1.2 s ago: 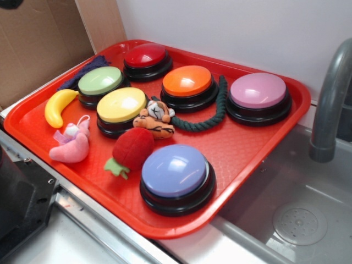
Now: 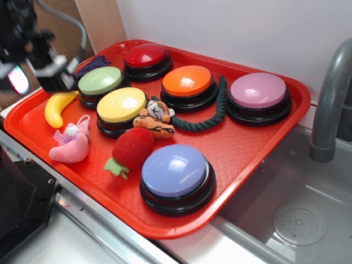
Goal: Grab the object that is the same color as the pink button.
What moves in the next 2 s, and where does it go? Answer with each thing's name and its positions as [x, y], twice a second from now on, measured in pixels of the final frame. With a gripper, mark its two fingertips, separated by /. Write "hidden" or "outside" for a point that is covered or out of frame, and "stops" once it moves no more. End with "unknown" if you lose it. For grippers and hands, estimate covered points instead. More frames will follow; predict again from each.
pink plush toy: [71, 143] [74, 142] [77, 142] [74, 129] [70, 116]
robot's right gripper: [28, 89]/[66, 87] [44, 131]/[84, 125] [64, 145]/[99, 141] [68, 142]/[94, 139] [84, 87]/[106, 91]

